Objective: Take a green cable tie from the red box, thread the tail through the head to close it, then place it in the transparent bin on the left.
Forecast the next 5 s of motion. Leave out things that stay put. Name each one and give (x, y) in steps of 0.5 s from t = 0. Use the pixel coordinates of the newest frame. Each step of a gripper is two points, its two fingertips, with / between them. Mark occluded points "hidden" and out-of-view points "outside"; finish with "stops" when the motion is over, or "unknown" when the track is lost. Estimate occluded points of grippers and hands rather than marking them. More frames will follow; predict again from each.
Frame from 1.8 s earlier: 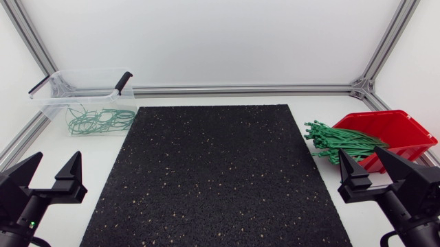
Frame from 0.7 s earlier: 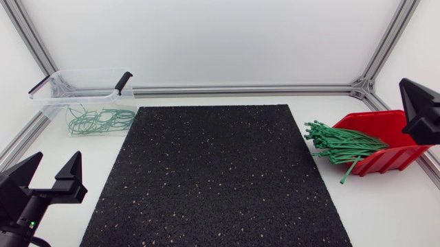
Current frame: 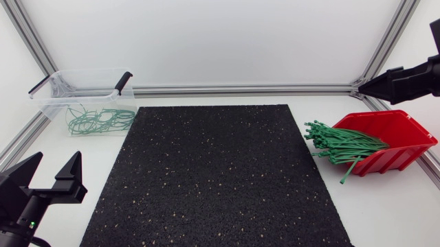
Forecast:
green cable tie: (360, 156) (360, 156) (360, 156) (360, 156) (360, 156) (360, 156) (359, 157) (358, 154) (357, 150) (360, 144) (361, 136)
robot's right gripper: (353, 91)/(383, 83) (363, 139)/(376, 114) (364, 184)/(358, 153) (360, 187)/(351, 163) (353, 181)/(345, 165) (349, 183)/(343, 171) (346, 181)/(343, 174) (343, 171)/(342, 169) (343, 165)/(343, 165) (346, 141)/(346, 140) (348, 116)/(348, 115)

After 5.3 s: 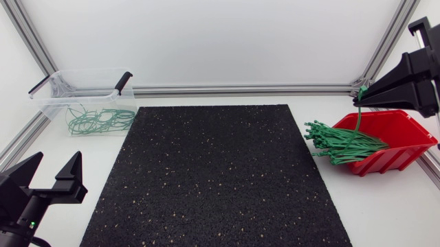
green cable tie: (355, 130) (323, 148) (293, 156) (256, 169) (230, 178) (218, 174) (209, 165) (209, 162) (210, 160) (210, 157) (209, 155)
robot's left gripper: (44, 153)/(85, 153) (44, 153)/(85, 153) (45, 153)/(86, 153) (49, 153)/(89, 154) (57, 152)/(96, 155) (60, 152)/(99, 156) (76, 155)/(112, 165) (86, 147)/(120, 165) (121, 133)/(145, 154) (160, 119)/(163, 150) (175, 107)/(177, 142)
robot's right gripper: (350, 105)/(350, 104) (323, 116)/(323, 116) (292, 117)/(291, 116) (249, 139)/(248, 137) (228, 146)/(227, 145) (218, 135)/(217, 134) (207, 126)/(206, 125) (207, 125)/(206, 124) (210, 121)/(209, 120) stops

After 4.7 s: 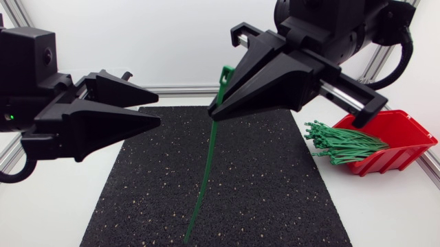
green cable tie: (210, 156) (209, 155) (208, 154) (206, 155) (206, 155) (205, 157) (204, 158) (196, 158) (183, 159) (187, 141) (191, 143)
robot's left gripper: (160, 99)/(161, 126) (189, 120)/(183, 163) (203, 121)/(193, 165) (211, 117)/(197, 168) (215, 118)/(205, 157) (218, 121)/(209, 150) (216, 126)/(212, 142) (217, 136)/(216, 139) (203, 125)/(203, 126) (206, 109)/(206, 110) (210, 113)/(210, 113)
robot's right gripper: (209, 120)/(208, 119) (209, 120)/(208, 119) (208, 121)/(207, 120) (207, 120)/(206, 119) (205, 121)/(204, 120) (205, 123)/(204, 122) (205, 125)/(204, 124) (204, 126)/(203, 125) (218, 114)/(211, 105) (233, 120)/(219, 103) (243, 110)/(233, 98)

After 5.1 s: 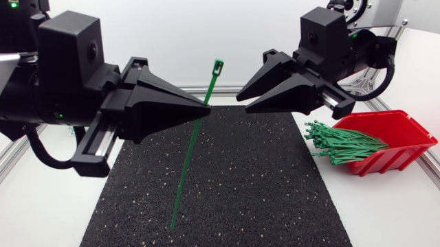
green cable tie: (191, 144) (194, 145) (191, 135) (212, 143) (218, 147) (219, 151) (221, 157) (224, 156) (222, 157) (218, 156) (217, 152)
robot's left gripper: (211, 113)/(211, 114) (215, 115)/(215, 115) (209, 101)/(209, 102) (209, 93)/(210, 95) (211, 97)/(212, 97) (213, 101)/(213, 101) (212, 100)/(212, 101) (210, 95)/(213, 107) (213, 96)/(217, 112) (216, 99)/(219, 111) (215, 96)/(217, 105)
robot's right gripper: (244, 114)/(234, 101) (228, 147)/(222, 132) (214, 120)/(215, 106) (213, 123)/(212, 113) (207, 125)/(206, 115) (207, 131)/(207, 126) (205, 136)/(205, 136) (208, 134)/(208, 134) (206, 133)/(206, 133) (201, 132)/(201, 132) (200, 128)/(200, 128)

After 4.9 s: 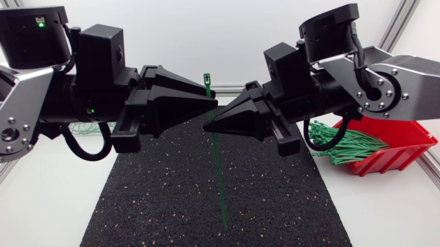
green cable tie: (217, 152) (217, 151) (217, 151) (217, 151) (217, 151) (217, 150) (217, 150) (211, 158) (195, 145) (186, 134) (184, 135)
robot's left gripper: (216, 97)/(219, 106) (211, 92)/(213, 100) (211, 91)/(213, 97) (213, 90)/(214, 95) (215, 92)/(217, 96) (216, 91)/(217, 94) (216, 92)/(216, 93) (215, 94)/(215, 95) (201, 88)/(201, 88) (190, 79)/(190, 79) (190, 79)/(190, 79)
robot's right gripper: (200, 128)/(200, 128) (203, 126)/(203, 126) (202, 125)/(202, 125) (202, 127)/(202, 127) (202, 127)/(202, 127) (202, 126)/(202, 126) (202, 126)/(202, 126) (196, 130)/(196, 130) (220, 142)/(224, 121) (233, 159)/(235, 137) (241, 182)/(241, 145)

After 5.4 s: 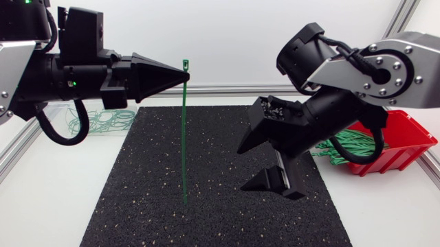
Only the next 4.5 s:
green cable tie: (184, 132) (180, 140) (177, 147) (178, 156) (180, 166) (184, 169) (191, 155) (193, 143) (190, 138) (188, 135)
robot's left gripper: (190, 79)/(190, 79) (189, 87)/(190, 87) (183, 88)/(183, 88) (185, 95)/(185, 95) (190, 102)/(190, 102) (192, 105)/(192, 105) (197, 78)/(197, 78) (193, 72)/(193, 72) (187, 64)/(187, 63) (187, 64)/(187, 64)
robot's right gripper: (240, 194)/(237, 154) (235, 180)/(230, 140) (225, 181)/(209, 144) (210, 180)/(193, 159) (205, 199)/(187, 189) (193, 218)/(175, 212) (195, 209)/(180, 202) (195, 186)/(182, 177) (195, 185)/(186, 178) (192, 194)/(186, 191)

